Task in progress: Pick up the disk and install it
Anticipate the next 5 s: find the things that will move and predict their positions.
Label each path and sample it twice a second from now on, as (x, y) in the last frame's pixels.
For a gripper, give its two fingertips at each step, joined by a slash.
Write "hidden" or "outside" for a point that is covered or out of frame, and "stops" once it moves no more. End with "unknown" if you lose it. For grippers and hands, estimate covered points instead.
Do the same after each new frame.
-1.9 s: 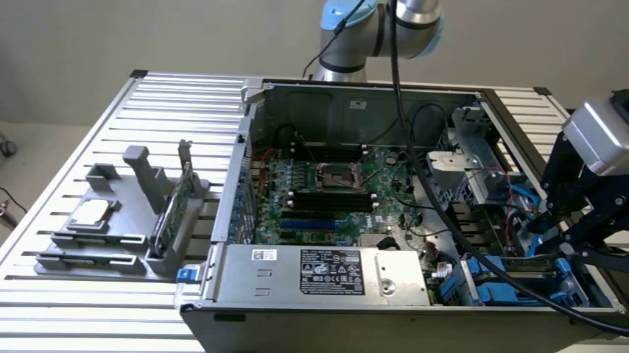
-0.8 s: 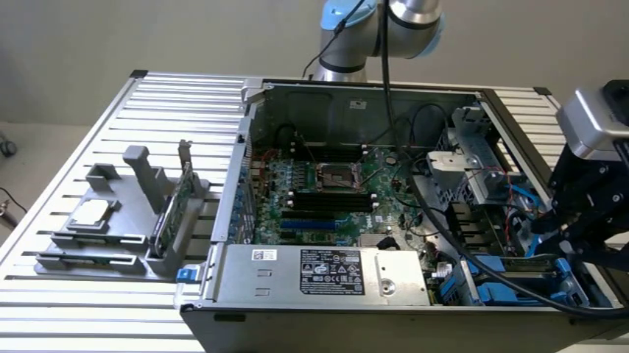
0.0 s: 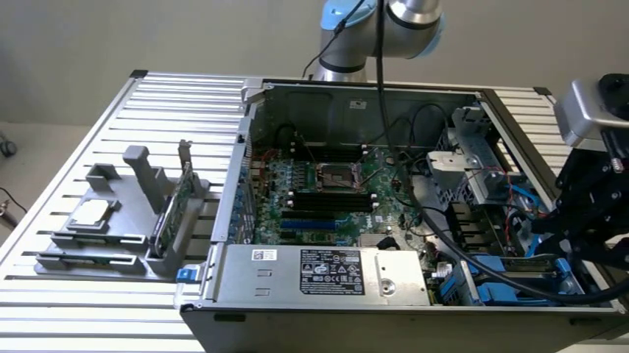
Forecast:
gripper: (552, 232)/(557, 252) (555, 232)/(558, 252) (558, 233)/(559, 252) (560, 233)/(560, 252) (563, 234)/(561, 252) (565, 235)/(562, 252) (568, 236)/(562, 253) (571, 238)/(563, 253) (573, 239)/(563, 253) (572, 241)/(561, 254) (569, 242)/(556, 254)

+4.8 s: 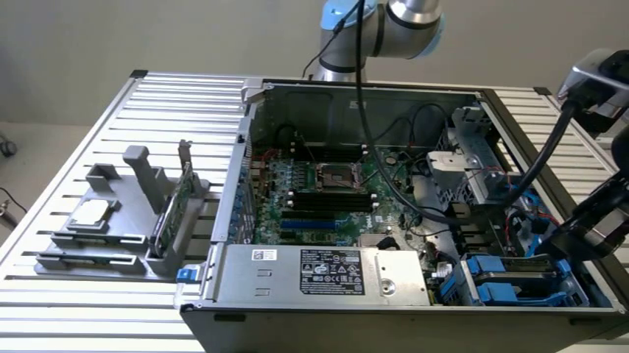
gripper: (570, 242)/(559, 254) (567, 243)/(554, 255) (567, 245)/(552, 255) (568, 247)/(552, 255) (569, 249)/(552, 256) (571, 252)/(552, 257) (573, 255)/(552, 258) (574, 258)/(552, 259) (576, 261)/(553, 260) (578, 263)/(554, 261) (580, 266)/(555, 262)

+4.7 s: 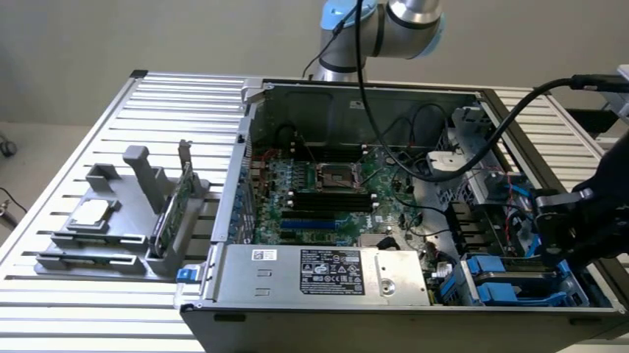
gripper: (578, 264)/(554, 261) (580, 266)/(555, 262) (582, 268)/(557, 262) (584, 269)/(558, 262) (587, 268)/(561, 261) (587, 267)/(560, 259) (590, 268)/(564, 259) (589, 269)/(563, 260) (587, 272)/(561, 262) (584, 276)/(559, 265) (583, 279)/(559, 267)

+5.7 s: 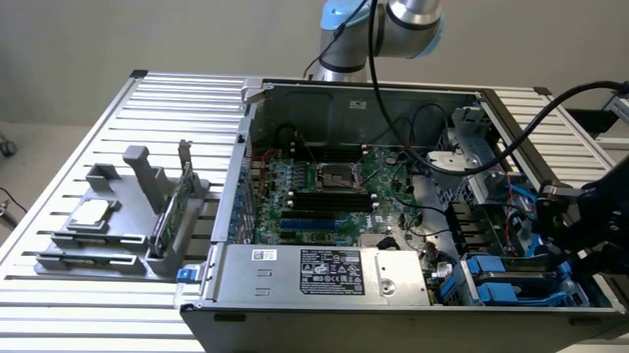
gripper: (585, 277)/(560, 265) (581, 270)/(558, 257) (579, 265)/(556, 252) (580, 263)/(557, 250) (581, 264)/(559, 250) (581, 264)/(559, 249) (581, 264)/(560, 249) (580, 264)/(560, 248) (578, 262)/(558, 246) stops

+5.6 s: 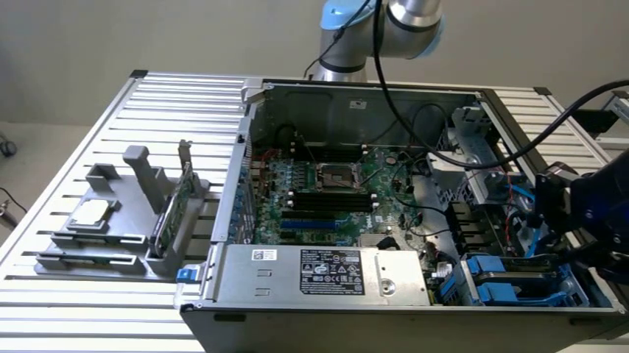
gripper: (570, 261)/(552, 244) (566, 258)/(549, 241) (567, 255)/(550, 239) (567, 255)/(550, 239) (562, 251)/(553, 243) (557, 249)/(552, 243) (556, 244)/(551, 239) (549, 243)/(544, 237) (542, 243)/(537, 237) stops

